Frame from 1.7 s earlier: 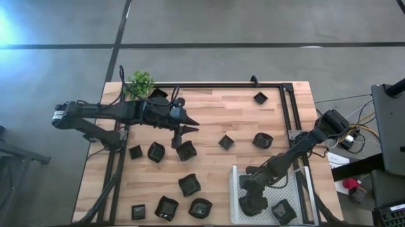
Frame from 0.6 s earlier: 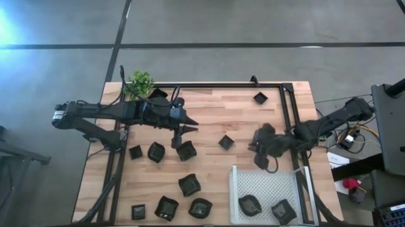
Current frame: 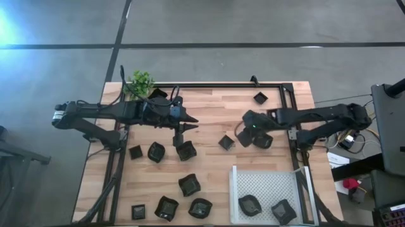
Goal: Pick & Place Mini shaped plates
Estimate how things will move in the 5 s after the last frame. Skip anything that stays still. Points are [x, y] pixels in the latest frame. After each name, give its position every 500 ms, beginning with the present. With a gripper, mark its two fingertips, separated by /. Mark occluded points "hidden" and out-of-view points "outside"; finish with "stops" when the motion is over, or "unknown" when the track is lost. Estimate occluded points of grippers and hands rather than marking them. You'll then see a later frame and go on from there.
small black square dish: [227, 143] [227, 143] [227, 143] [227, 143] [227, 143] [230, 143] [254, 155] [265, 175] [262, 183] [261, 186] [261, 186]
robot's right gripper: [242, 134]/[243, 132] [234, 135]/[236, 133] [230, 137]/[231, 136] [229, 139]/[230, 138] [229, 140]/[229, 140] [234, 139]/[234, 139] [258, 152]/[258, 152] [264, 170]/[264, 170] [261, 179]/[261, 179] stops

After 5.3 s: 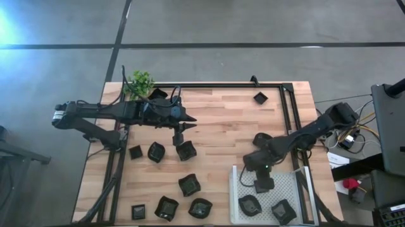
black wavy-edged square dish: [186, 151] [186, 151] [186, 151] [186, 151] [186, 151] [186, 151] [186, 151] [186, 150] [190, 149] [200, 130] [206, 121]
robot's left gripper: [196, 121]/[196, 125] [196, 121]/[196, 125] [196, 121]/[196, 125] [190, 124]/[191, 128] [182, 136]/[182, 139] [179, 141]/[180, 144] [177, 143]/[178, 146] [179, 145]/[180, 148] [183, 147]/[183, 147] [195, 124]/[195, 124] [199, 112]/[199, 112]
robot's right gripper: [258, 181]/[258, 178] [249, 156]/[250, 154] [253, 139]/[255, 138] [254, 126]/[256, 124] [253, 125]/[255, 124] [254, 125]/[255, 124] [254, 125]/[255, 124] [253, 125]/[255, 124] [252, 125]/[254, 124] [238, 121]/[239, 119] [231, 117]/[232, 113]

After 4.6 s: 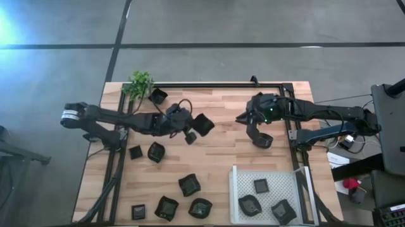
black wavy-edged square dish: [202, 125] [207, 120] [211, 115] [215, 112] [215, 111] [216, 111] [216, 112] [216, 115] [224, 121] [237, 131] [250, 141]
robot's left gripper: [197, 120]/[197, 120] [200, 111]/[200, 111] [207, 107]/[207, 107] [207, 107]/[207, 107] [208, 106]/[208, 106] [208, 106]/[208, 106] [208, 106]/[209, 107] [209, 107]/[212, 111] [209, 109]/[212, 113] [208, 110]/[210, 115] [203, 105]/[206, 109]
robot's right gripper: [236, 120]/[236, 118] [230, 116]/[230, 112] [223, 113]/[224, 109] [224, 111]/[225, 108] [224, 111]/[225, 108] [225, 109]/[225, 109] [225, 109]/[225, 109] [225, 109]/[225, 109] [226, 109]/[226, 109] [231, 110]/[231, 110] [254, 129]/[254, 129]

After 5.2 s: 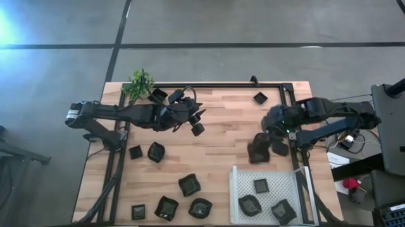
black wavy-edged square dish: [259, 152] [281, 182] [285, 200] [283, 212] stops
robot's left gripper: [202, 104]/[205, 109] [202, 104]/[205, 109] [202, 104]/[205, 109] [202, 104]/[205, 109] [202, 104]/[205, 109] [202, 104]/[205, 109] [202, 104]/[205, 109] [202, 104]/[205, 109] [202, 105]/[205, 110] [198, 112]/[201, 117] [183, 122]/[185, 126]
robot's right gripper: [263, 144]/[263, 144] [283, 175]/[283, 175] [283, 190]/[283, 190] [280, 200]/[280, 200] [280, 205]/[280, 205] [280, 204]/[280, 204] [280, 203]/[280, 203] [280, 201]/[278, 199] [281, 202]/[279, 199] [274, 190]/[274, 187] [259, 147]/[260, 145]

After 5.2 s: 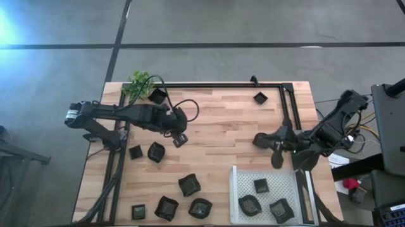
black rounded leaf-shaped dish: [156, 152] [156, 152] [156, 152] [156, 152] [156, 152] [156, 152] [156, 152] [157, 151] [165, 146] [180, 134] [203, 126]
robot's left gripper: [179, 125]/[182, 129] [175, 142]/[177, 147] [173, 159]/[174, 164] [162, 153]/[166, 156] [164, 153]/[168, 155] [162, 152]/[166, 154] [161, 152]/[164, 153] [163, 153]/[163, 153] [169, 149]/[169, 149] [185, 135]/[185, 135] [207, 129]/[207, 129]
robot's right gripper: [259, 139]/[260, 137] [258, 128]/[259, 126] stops

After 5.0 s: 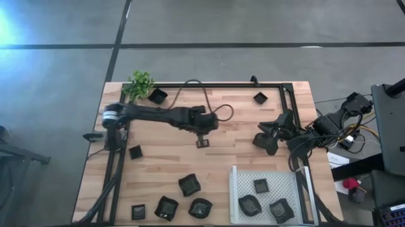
black rounded leaf-shaped dish: [203, 126] [215, 129] stops
robot's left gripper: [207, 129]/[207, 129] [215, 132]/[216, 132] [216, 138]/[216, 138] [216, 138]/[216, 139] [217, 136]/[217, 139] [218, 130]/[218, 132] [210, 109]/[211, 111] [192, 104]/[194, 106] [181, 106]/[183, 108] stops
robot's right gripper: [258, 126]/[260, 124] [258, 126]/[260, 124] [259, 126]/[260, 124] [258, 126]/[260, 124] [259, 125]/[260, 124] [259, 125]/[260, 124] [258, 124]/[260, 122] [254, 118]/[255, 116] [243, 120]/[244, 119] [232, 126]/[232, 124] [228, 127]/[228, 125]

